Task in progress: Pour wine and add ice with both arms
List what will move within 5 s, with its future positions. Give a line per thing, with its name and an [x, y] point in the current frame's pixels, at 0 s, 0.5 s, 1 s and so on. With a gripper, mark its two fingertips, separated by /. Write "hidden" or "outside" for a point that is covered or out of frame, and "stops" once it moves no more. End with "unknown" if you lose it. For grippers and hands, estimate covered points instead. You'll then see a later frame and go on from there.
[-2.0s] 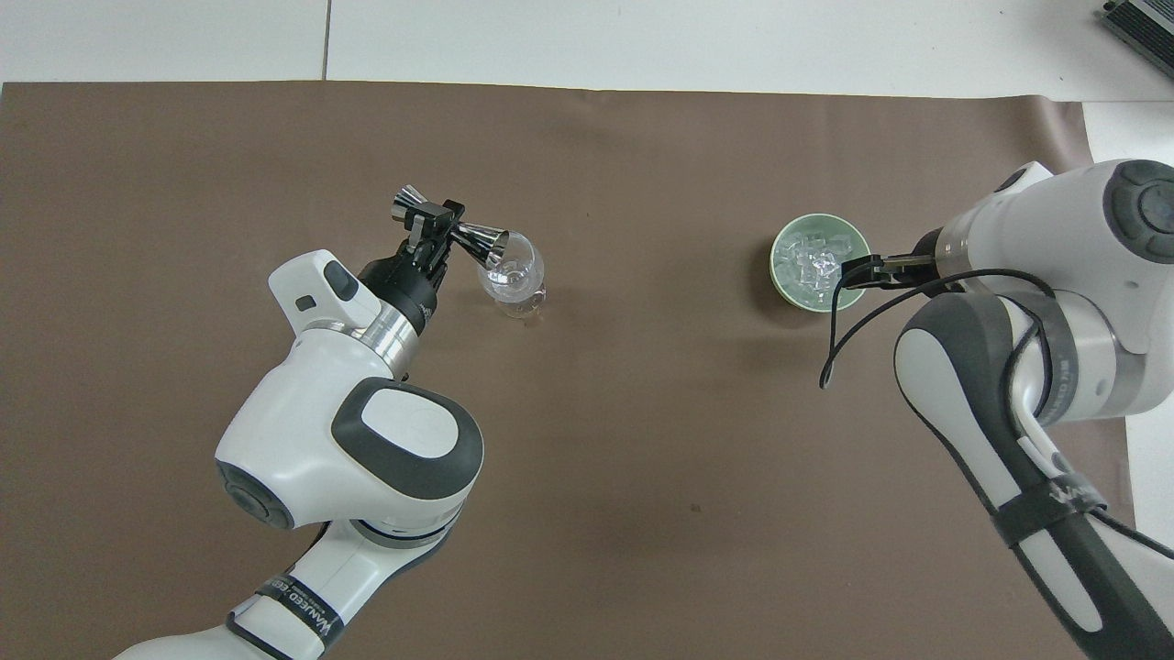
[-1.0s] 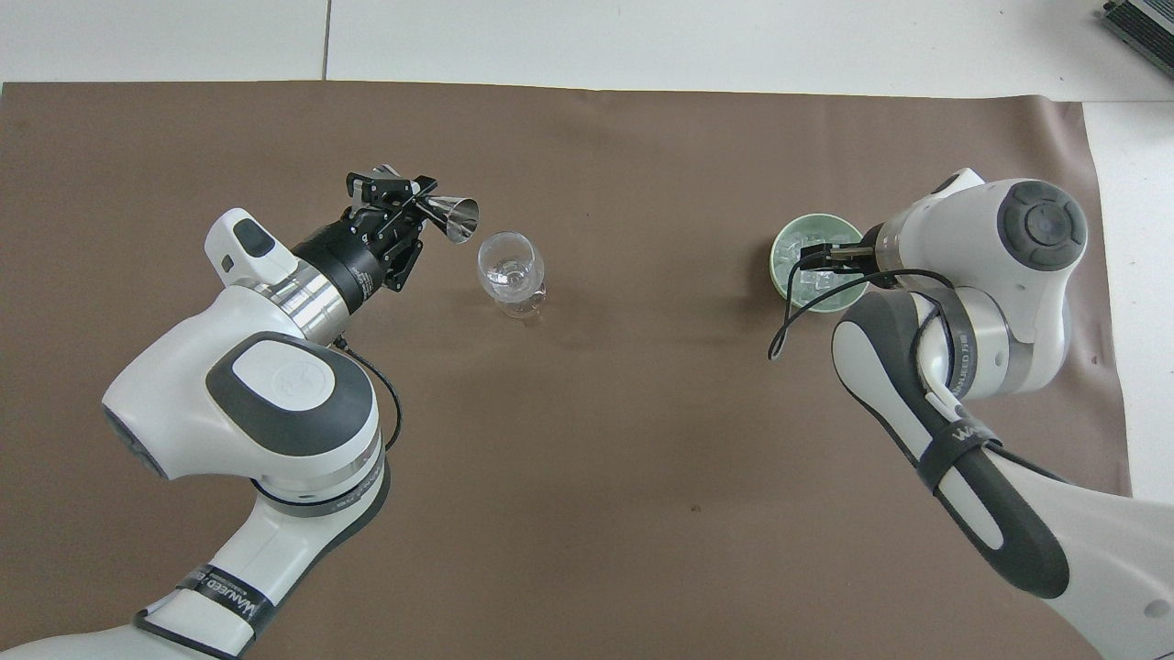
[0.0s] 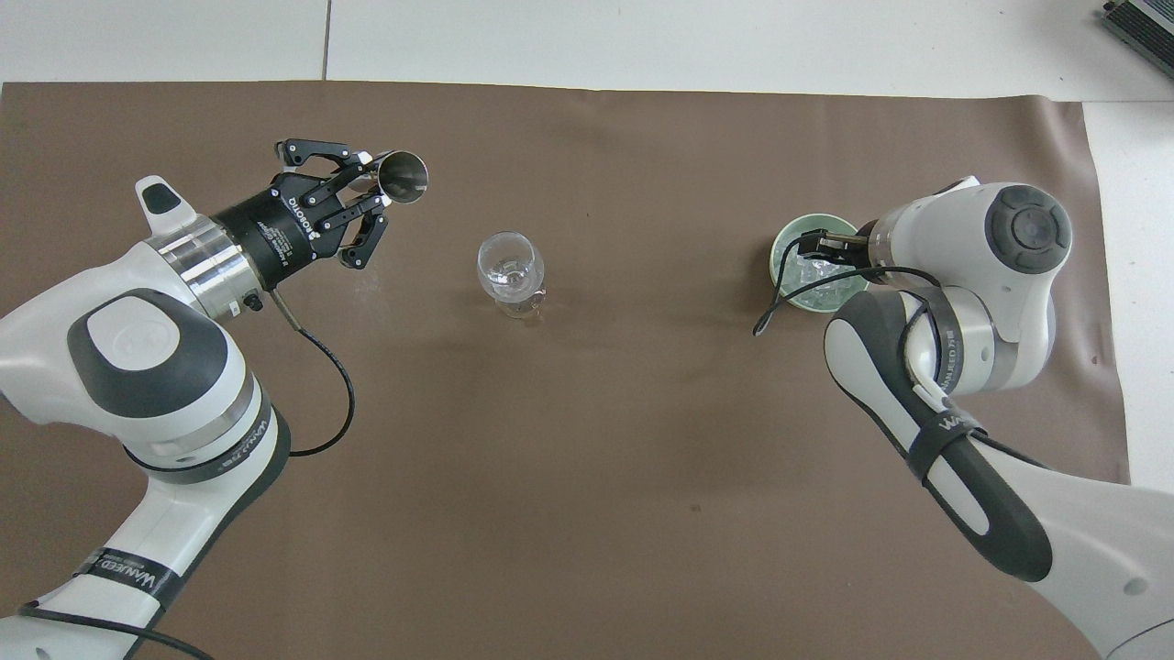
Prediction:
steel jigger: [385, 180] [350, 163] [322, 161] [250, 198] [236, 225] [215, 249] [215, 273] [223, 286] [224, 283] [240, 276] [249, 278]
robot's left gripper: [388, 151]/[397, 169] [357, 144]/[369, 161] [335, 150]/[346, 167] [272, 191]/[281, 209] [259, 222]/[266, 237] [241, 245]/[247, 259] [234, 267]/[240, 280] [245, 281]/[252, 293] [241, 273]/[250, 284] [258, 265]/[267, 276] [265, 267]/[274, 278]
robot's right gripper: [863, 263]/[807, 251] [856, 265]/[803, 248] [842, 265]/[797, 250] [840, 265]/[798, 251] [840, 266]/[799, 252] [837, 267]/[801, 255] [834, 267]/[803, 257] [832, 266]/[806, 258] [829, 266]/[808, 258] [829, 267]/[809, 260] [843, 260]/[821, 252]

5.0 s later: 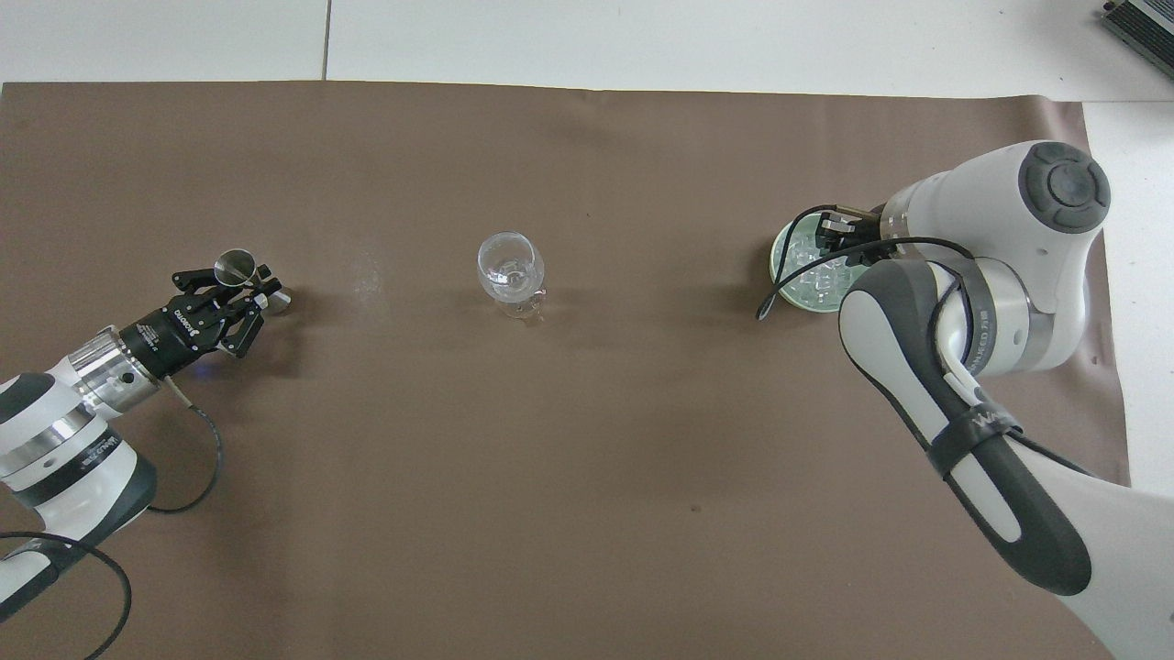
robot's left gripper: [266, 268]/[275, 278] [269, 270]/[278, 280] [265, 271]/[279, 288] [257, 269]/[280, 295] [217, 275]/[256, 322] [166, 287]/[202, 341] [95, 267]/[125, 334] [37, 246]/[55, 324] [55, 240]/[50, 316] [87, 248]/[52, 312] [134, 257]/[68, 297]
robot's right gripper: [845, 257]/[823, 250] [799, 239]/[777, 230] [677, 267]/[653, 261] [624, 279]/[597, 275] [562, 290]/[533, 289] [548, 292]/[519, 292] [535, 271]/[506, 272] [517, 261]/[489, 262] stops

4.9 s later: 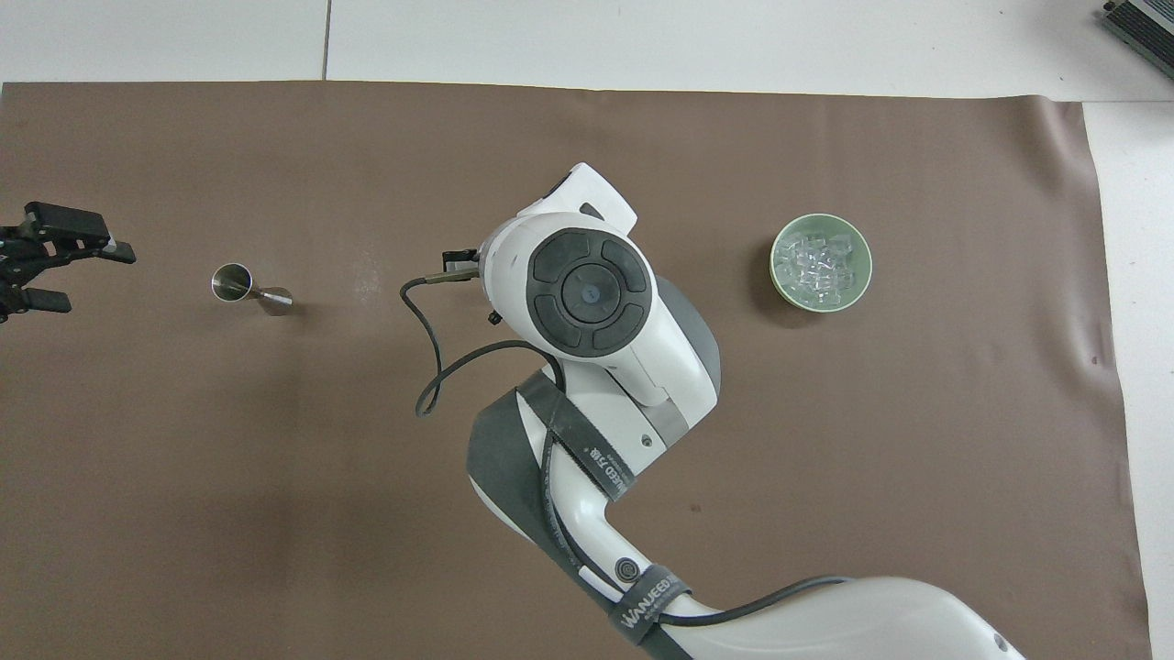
robot's left gripper: [126, 254]/[65, 300] [178, 262]/[96, 283] [155, 296]/[59, 306] [122, 320]/[16, 328] [132, 323]/[30, 333] [126, 331]/[22, 340] [118, 328]/[14, 338] stops
robot's right gripper: [518, 256]/[490, 257] [517, 249]/[490, 250] [519, 246]/[492, 248] [522, 246]/[489, 248] [531, 249]/[496, 252] [645, 263]/[594, 269] [861, 247]/[771, 260] [977, 282]/[870, 288] outside/[1066, 317] outside outside

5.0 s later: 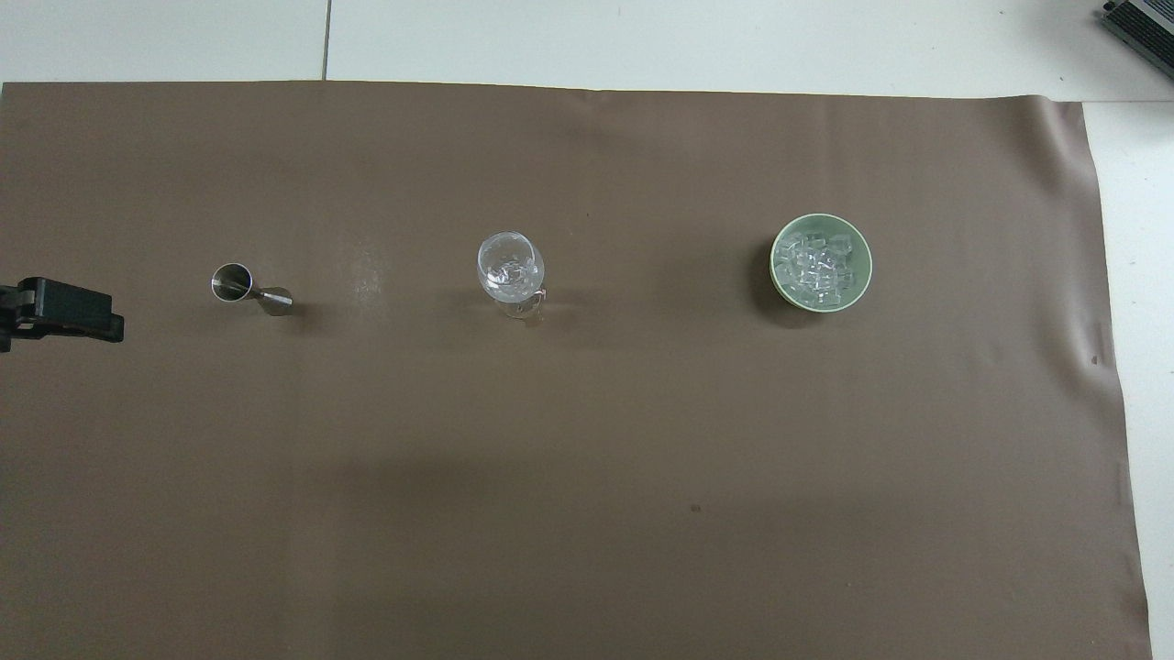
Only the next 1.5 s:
robot's right gripper: outside outside outside/[1169, 344] outside/[1170, 344]

